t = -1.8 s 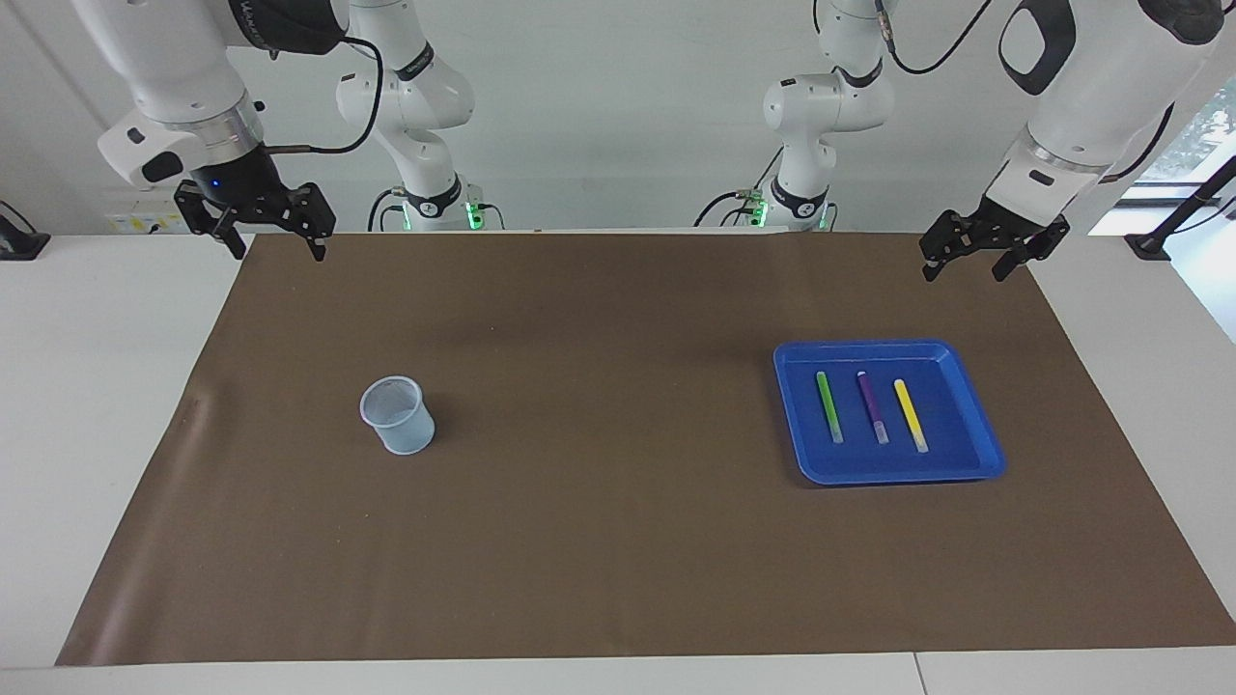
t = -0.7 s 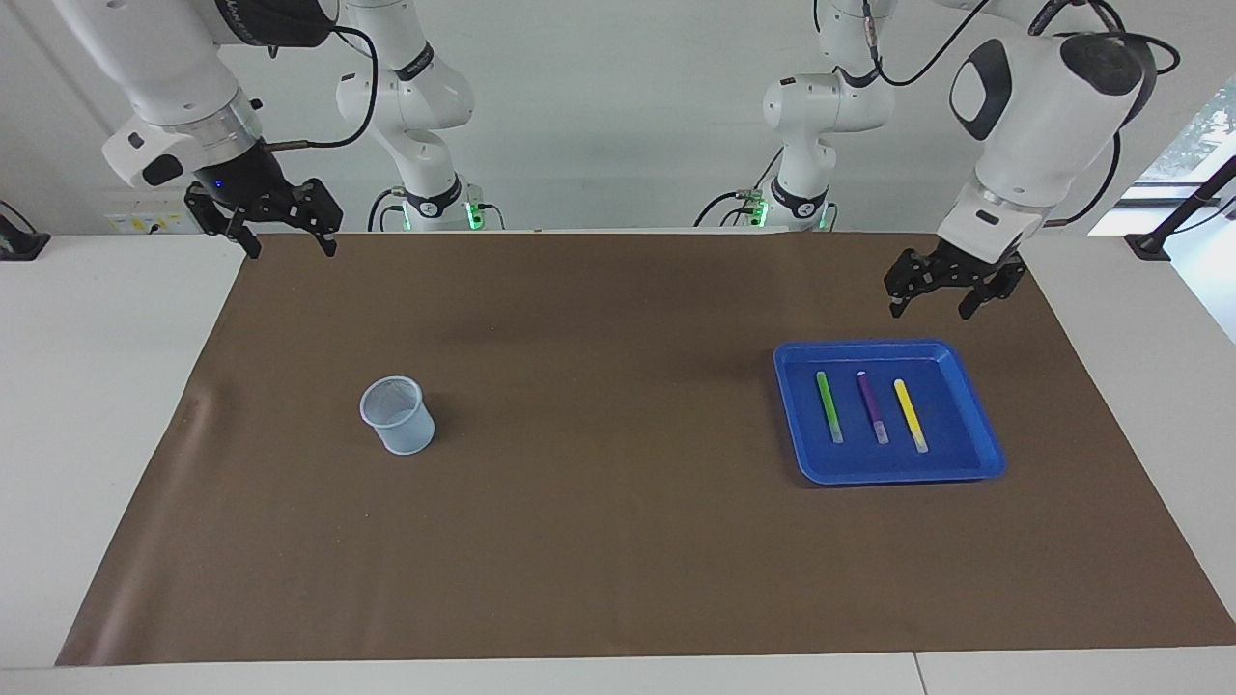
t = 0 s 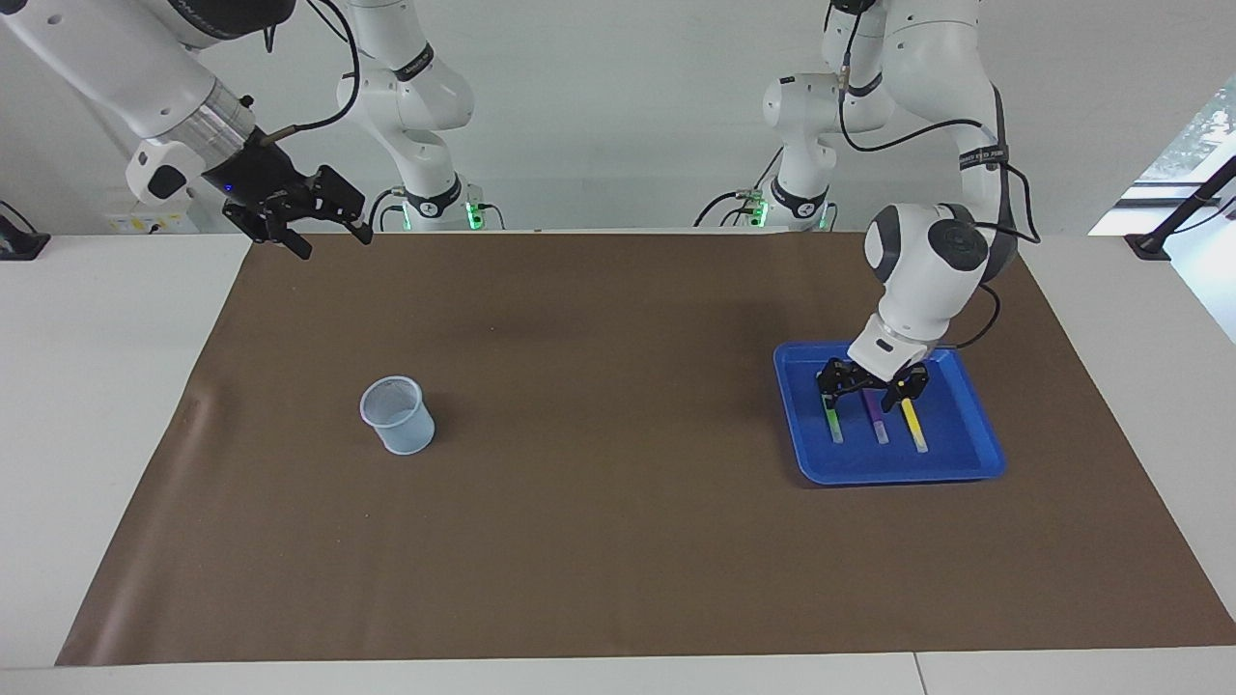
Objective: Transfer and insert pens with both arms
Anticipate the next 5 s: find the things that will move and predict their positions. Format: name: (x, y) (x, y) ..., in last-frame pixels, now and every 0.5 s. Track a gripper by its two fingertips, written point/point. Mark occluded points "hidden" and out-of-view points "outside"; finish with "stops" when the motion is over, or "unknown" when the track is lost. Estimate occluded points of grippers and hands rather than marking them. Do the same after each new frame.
green pen: (828, 407) (828, 407) (837, 398) (846, 390) (784, 375) (699, 360) (629, 350) (601, 335) stops
robot's left gripper: (830, 406)/(882, 409) (814, 425)/(859, 429) (833, 430)/(842, 431) (853, 401)/(862, 400) (798, 383)/(804, 378) (709, 385)/(710, 378) (645, 367)/(646, 360) (621, 355)/(623, 348) stops
robot's right gripper: (310, 253)/(367, 239) (334, 251)/(391, 235) (344, 250)/(399, 232) (383, 249)/(430, 226) (417, 251)/(451, 227) (492, 290)/(518, 270) (548, 297)/(574, 282) (562, 313)/(579, 305) stops

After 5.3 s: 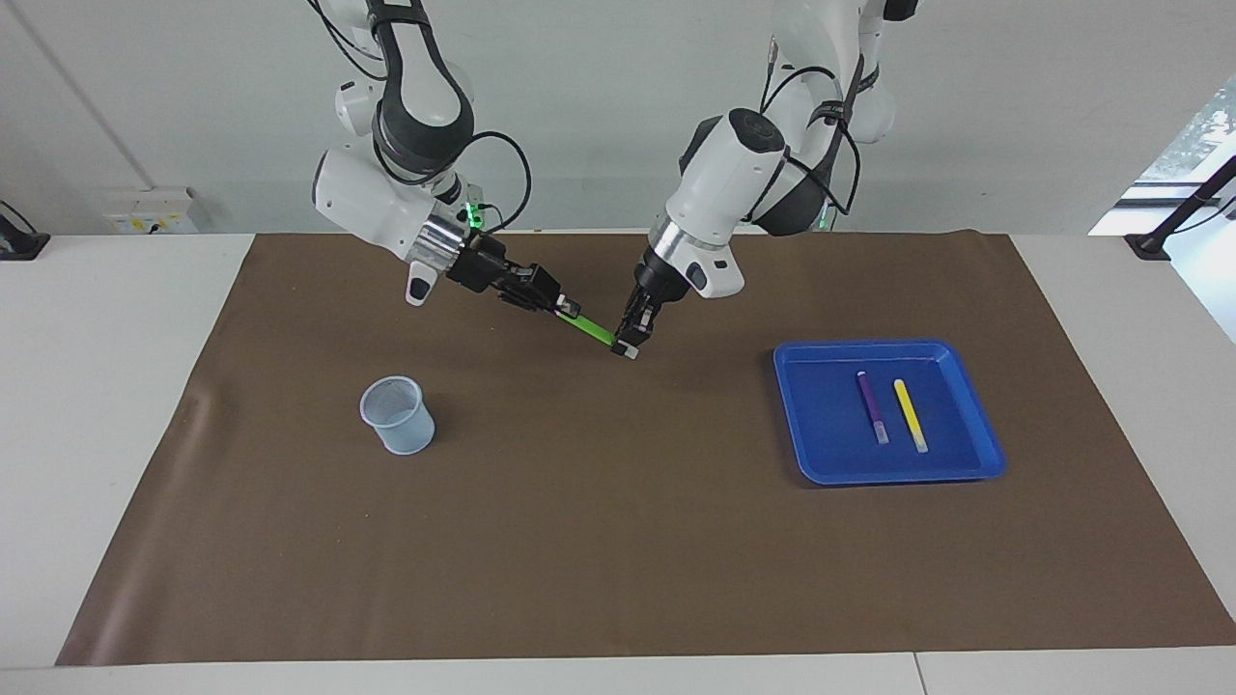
green pen: (597, 332) (597, 332) (478, 328) (386, 363) (378, 379) (387, 404) stops
purple pen: (871, 407) (871, 407) (871, 407) (871, 407) (871, 407) (871, 407) (871, 407) (870, 407) (847, 394) (776, 366) (694, 359)
robot's left gripper: (617, 352)/(618, 345) (615, 356)/(620, 339) (636, 372)/(661, 345) (756, 398)/(798, 391) (842, 397)/(894, 398) (858, 405)/(911, 410) (854, 425)/(894, 429) (871, 430)/(880, 431) (865, 410)/(874, 409) (790, 388)/(794, 382) (708, 384)/(710, 376)
robot's right gripper: (572, 315)/(577, 313) (569, 315)/(575, 313) (456, 311)/(468, 307) (361, 348)/(374, 343) (363, 367)/(375, 362) (368, 381)/(386, 374) (352, 379)/(410, 355) (439, 356)/(489, 327) (507, 331)/(550, 313) (535, 324)/(566, 310) (566, 327)/(591, 313)

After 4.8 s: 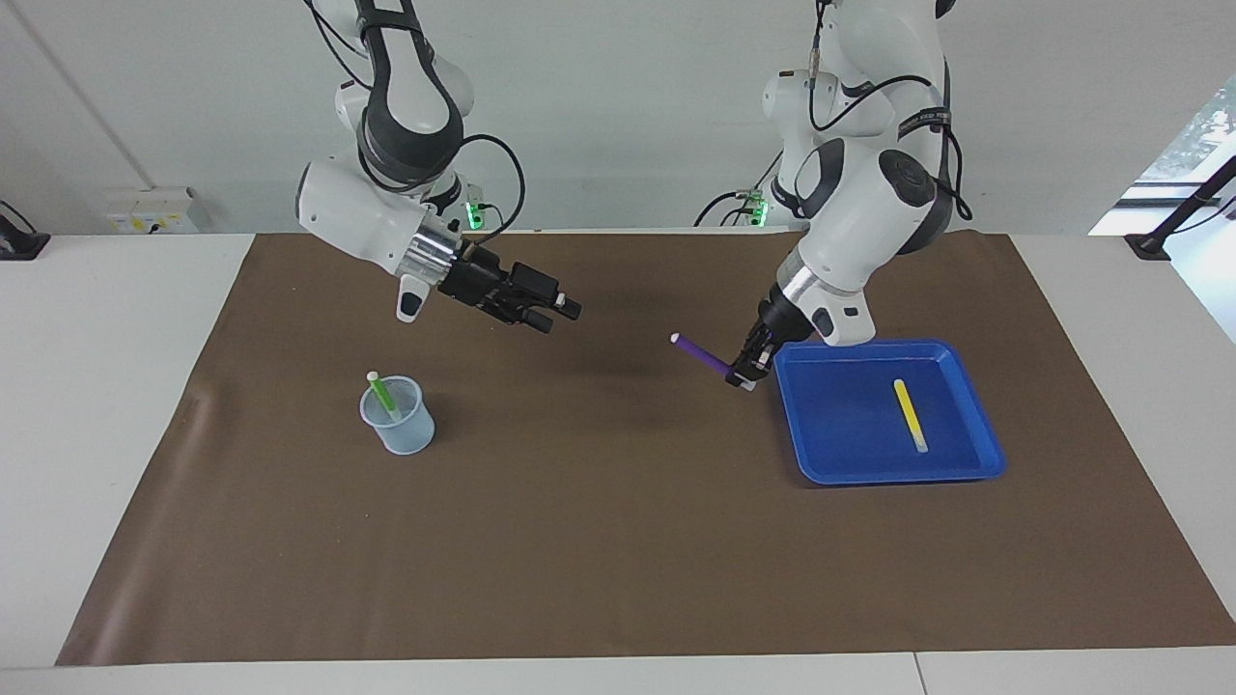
purple pen: (711, 361) (663, 356) (632, 349) (626, 346) (625, 347) (626, 346) (586, 341) (460, 352) (384, 383) (381, 395) (386, 404)
robot's left gripper: (736, 383)/(738, 376) (674, 377)/(675, 370) (654, 370)/(655, 362) (644, 365)/(645, 358) (646, 367)/(648, 360) (647, 368)/(649, 360) (665, 386)/(686, 356) (744, 409)/(781, 393) (834, 409)/(883, 408) (894, 412)/(947, 416) (890, 428)/(939, 431)
robot's right gripper: (549, 327)/(575, 314) (587, 323)/(615, 308) (588, 333)/(612, 322) (599, 331)/(617, 323) (603, 333)/(614, 329) (606, 333)/(612, 331) (580, 327)/(587, 323) (419, 343)/(431, 338) (361, 375)/(374, 369) (363, 381)/(376, 376) (373, 391)/(387, 385)

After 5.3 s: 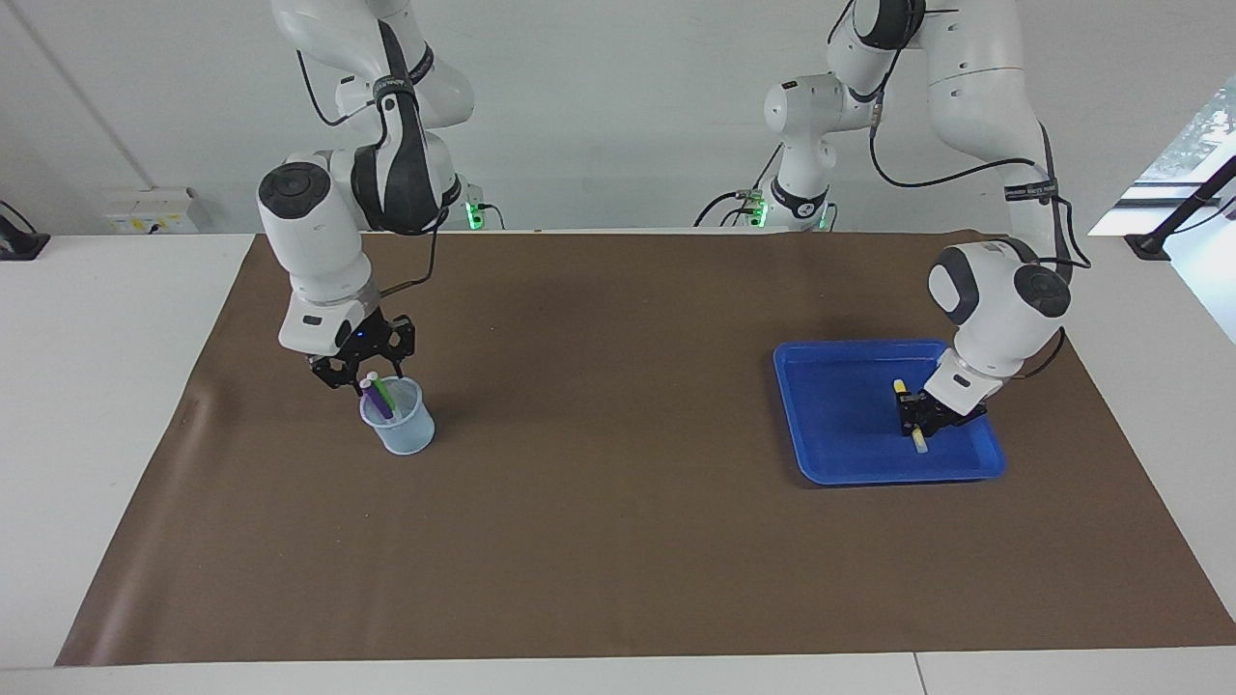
yellow pen: (910, 415) (906, 404) (878, 387) (772, 377) (678, 370) (640, 364) (625, 359) (624, 359) (625, 359) (624, 356) (575, 348)
robot's left gripper: (905, 433)/(928, 433) (913, 430)/(922, 429) (861, 399)/(868, 395) (758, 393)/(760, 387) (684, 385)/(684, 378) (650, 381)/(650, 374) (641, 376)/(641, 369) (640, 376)/(641, 369) (641, 376)/(642, 370) (642, 378)/(642, 370) (664, 393)/(680, 366)
robot's right gripper: (363, 391)/(395, 377) (399, 368)/(441, 344) (496, 343)/(534, 322) (549, 328)/(588, 308) (585, 332)/(613, 317) (600, 332)/(621, 322) (596, 337)/(613, 329) (588, 344)/(603, 338) (592, 344)/(605, 338) (595, 343)/(601, 340) (554, 334)/(562, 330)

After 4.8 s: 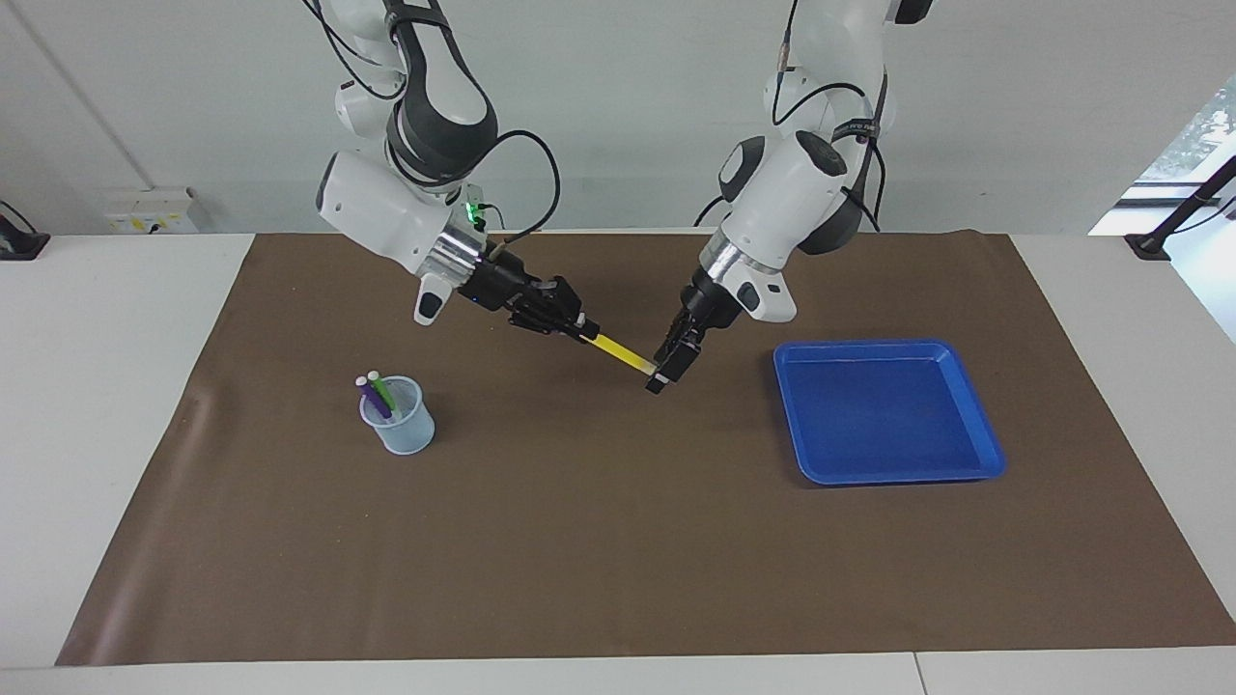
yellow pen: (622, 353) (485, 339) (384, 369) (390, 380) (406, 402) stops
robot's left gripper: (652, 389)/(658, 364) (715, 405)/(743, 385) (809, 404)/(852, 393) (909, 352)/(960, 352) (947, 272)/(1010, 276) (942, 263)/(1006, 268) (943, 259)/(1007, 264) stops
robot's right gripper: (590, 339)/(596, 336) (462, 326)/(472, 321) (365, 359)/(376, 353) (374, 372)/(385, 366) (352, 376)/(395, 352) (306, 304)/(375, 275) (269, 251)/(343, 233) (238, 251)/(311, 237) (248, 241)/(323, 230) (248, 239)/(322, 233) (238, 239)/(310, 234)

